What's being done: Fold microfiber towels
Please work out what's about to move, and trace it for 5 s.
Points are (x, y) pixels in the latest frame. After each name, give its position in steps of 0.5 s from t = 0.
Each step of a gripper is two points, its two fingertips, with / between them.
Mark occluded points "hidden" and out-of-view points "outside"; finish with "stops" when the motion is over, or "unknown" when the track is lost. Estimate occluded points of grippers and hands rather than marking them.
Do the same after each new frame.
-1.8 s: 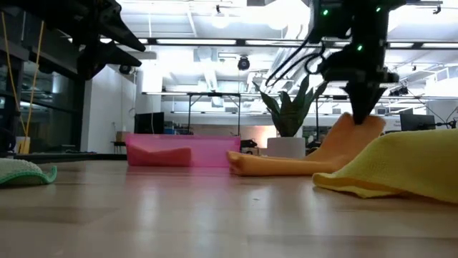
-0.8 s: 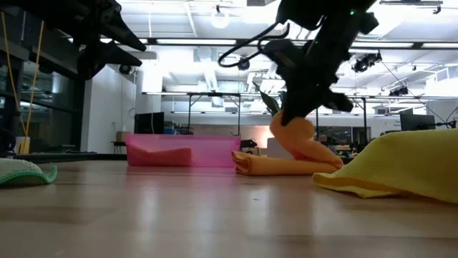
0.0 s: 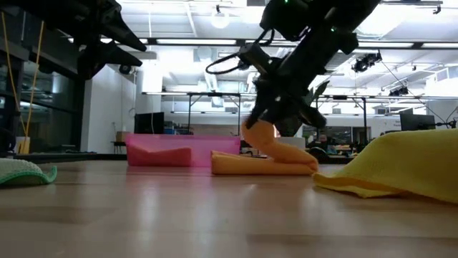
orange microfiber towel: (263, 155) (263, 160) (263, 160) (263, 160) (263, 160) (254, 160) (241, 159) (222, 103) (209, 49) (204, 41) (204, 34)
robot's left gripper: (142, 64)/(146, 51) (142, 64)/(146, 51) (153, 63)/(157, 51) (179, 94)/(181, 86) (189, 81)/(192, 72) (188, 87)/(194, 68) (195, 75)/(199, 57) (204, 41)/(206, 26) (208, 14)/outside (224, 25)/outside (220, 23)/outside
robot's right gripper: (247, 126)/(251, 129) (224, 92)/(237, 110) (300, 101)/(311, 110) (303, 139)/(316, 152) (299, 148)/(314, 163) (279, 157)/(294, 176) (271, 151)/(272, 153) (246, 62)/(246, 63) (237, 15)/(237, 15) (235, 4)/(235, 4) outside

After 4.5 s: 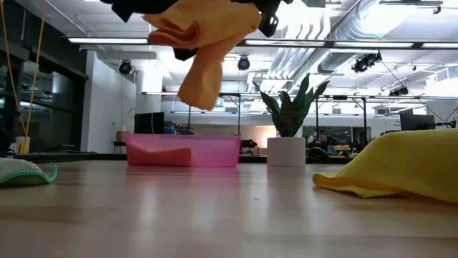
orange microfiber towel: (204, 40) (204, 33) (204, 26) (207, 21) (223, 6) hidden hidden hidden (217, 7) (238, 35) (268, 68)
robot's left gripper: (224, 28)/outside (221, 22)/outside (236, 19)/outside (226, 20)/outside (222, 24)/outside outside outside outside outside (260, 5)/outside (243, 28)/(242, 2)
robot's right gripper: (235, 3)/(235, 3) outside outside outside outside outside outside outside outside outside (296, 60)/(296, 60)

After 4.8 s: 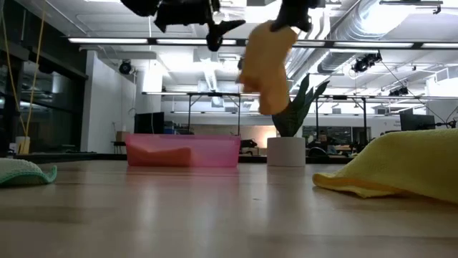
orange microfiber towel: (267, 66) (269, 71) (272, 76) (269, 78) (256, 75) (251, 73) (242, 67) (231, 58) (220, 49) (217, 52) (215, 59)
robot's left gripper: (245, 18)/outside (245, 30)/(244, 3) (261, 27)/(260, 3) (266, 29)/(266, 6) (261, 44)/(262, 21) (250, 56)/(252, 41) (250, 53)/(251, 52) (235, 56)/(236, 56) (219, 29)/(219, 29) (212, 48)/(212, 48) (211, 51)/(211, 51)
robot's right gripper: (275, 34)/(275, 34) (347, 72)/(347, 72) (316, 56)/(316, 56) (284, 40)/(284, 40) (276, 38)/(276, 38) (273, 35)/(273, 35) (272, 35)/(272, 36) (290, 29)/(288, 35) (325, 35)/(327, 44) (322, 41)/(325, 51) (320, 43)/(325, 53)

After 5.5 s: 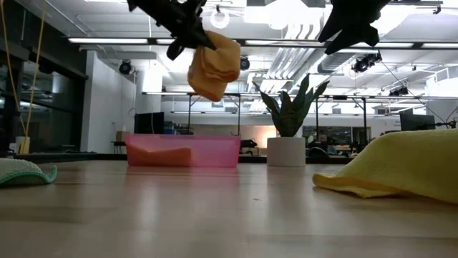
orange microfiber towel: (214, 65) (214, 89) (214, 112) (218, 123) (213, 134) (212, 139) (211, 144) (210, 148) stops
robot's left gripper: (214, 51)/(214, 51) (216, 79)/(216, 79) (216, 94)/(216, 94) (217, 108)/(217, 108) (211, 118)/(211, 117) (210, 131)/(210, 131) (209, 138)/(210, 137) (209, 132)/(217, 126) (204, 114)/(213, 107) (221, 74)/(221, 74) outside
robot's right gripper: (319, 43)/(326, 54) (319, 44)/(326, 54) (319, 46)/(326, 56) (319, 46)/(327, 56) (319, 46)/(327, 56) (319, 47)/(327, 56) (319, 47)/(327, 56) (319, 47)/(327, 56) (319, 47)/(327, 56) (318, 46)/(326, 56) (302, 26)/(308, 37)

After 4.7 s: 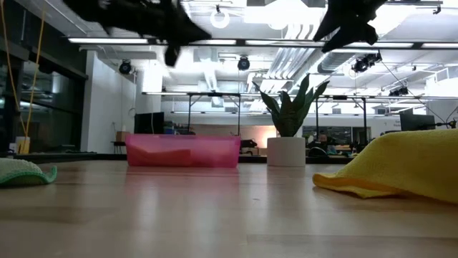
green microfiber towel: (16, 173) (16, 173) (16, 173) (16, 173) (16, 173) (16, 173) (17, 173) (24, 170) (74, 150) (155, 133) (169, 133)
robot's left gripper: (211, 34)/(211, 34) outside outside (173, 4)/outside (170, 22)/outside (111, 114)/(62, 102) (68, 170)/(20, 173) (57, 177)/(48, 178) (169, 81)/(169, 81) (192, 11)/(192, 11) (130, 37)/(130, 37)
robot's right gripper: (314, 42)/(322, 52) (298, 18)/(303, 30) (298, 16)/(302, 29) (299, 16)/(303, 29) (299, 16)/(303, 30) (300, 17)/(304, 30) (299, 23)/(302, 35) (294, 32)/(299, 44) (293, 31)/(298, 43) (292, 29)/(297, 43) (270, 75)/(273, 86)

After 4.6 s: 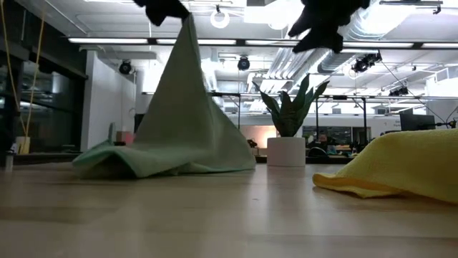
green microfiber towel: (177, 129) (167, 134) (156, 139) (148, 143) (148, 143) (152, 137) (189, 108) (230, 75) (218, 73) (220, 83) (225, 95)
robot's left gripper: (188, 15)/(188, 15) (88, 53)/(88, 53) (87, 85)/(87, 85) (93, 80)/(93, 80) (94, 80)/(94, 80) (90, 83)/(90, 83) (134, 16)/(134, 16) outside outside outside (103, 40)/(103, 40)
robot's right gripper: (289, 38)/(293, 53) (266, 85)/(268, 94) (270, 127)/(267, 131) (271, 148)/(265, 145) (268, 160)/(262, 156) (266, 150)/(266, 150) (278, 24)/(278, 24) outside outside outside outside

